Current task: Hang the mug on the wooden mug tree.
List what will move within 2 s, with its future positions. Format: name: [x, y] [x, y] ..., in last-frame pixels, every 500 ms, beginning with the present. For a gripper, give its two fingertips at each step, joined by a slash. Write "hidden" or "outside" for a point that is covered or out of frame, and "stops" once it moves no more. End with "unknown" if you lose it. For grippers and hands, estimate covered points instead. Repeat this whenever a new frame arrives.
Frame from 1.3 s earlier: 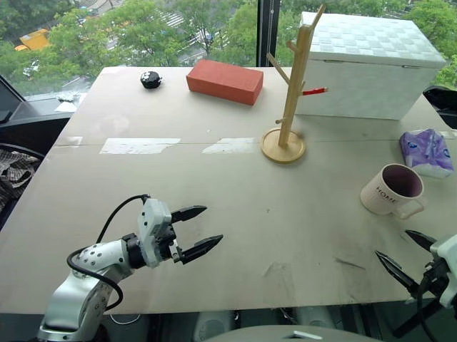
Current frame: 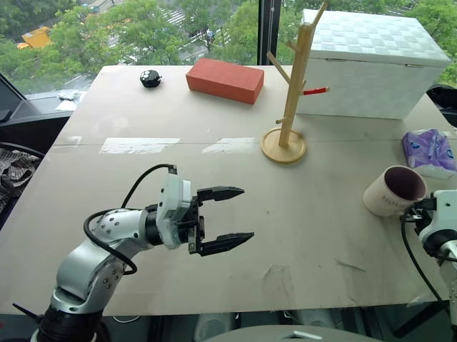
pale pink HOME mug: [394, 192] [338, 145] [307, 118] [295, 118] [291, 120]
left gripper: [244, 191]/[254, 234] [207, 170]/[228, 201] [181, 165]/[208, 192] [173, 168]/[201, 195] [169, 167]/[196, 194]
right gripper: [417, 202]/[411, 204] [362, 132]/[358, 136] [325, 98]/[323, 103] [310, 96]/[308, 102] [307, 99]/[304, 107]

